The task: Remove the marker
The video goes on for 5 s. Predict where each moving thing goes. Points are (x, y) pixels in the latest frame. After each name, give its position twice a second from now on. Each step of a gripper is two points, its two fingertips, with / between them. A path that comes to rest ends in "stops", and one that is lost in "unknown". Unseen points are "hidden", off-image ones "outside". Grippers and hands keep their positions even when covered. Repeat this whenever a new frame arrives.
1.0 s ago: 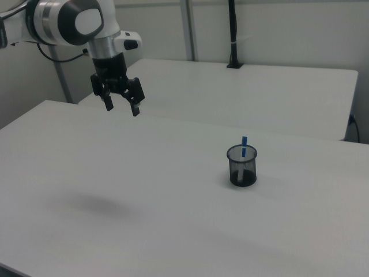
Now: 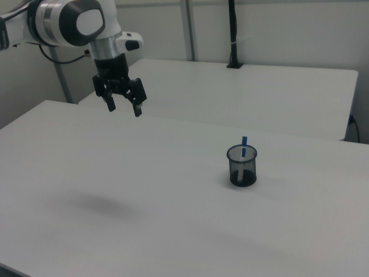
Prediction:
blue and white marker: (242, 160) (242, 160) (242, 160) (242, 160) (244, 159) (245, 158) (245, 138) (232, 134) (211, 148) (190, 162) (170, 163)
gripper: (139, 115)/(115, 111) (172, 115)/(149, 110) (228, 131)/(206, 124) (249, 139)/(228, 132) (254, 144)/(241, 140) (252, 143)/(248, 142) (259, 111)/(254, 110) (229, 116)/(224, 115) (199, 132)/(195, 132) (194, 148)/(189, 147) (191, 138)/(173, 136)

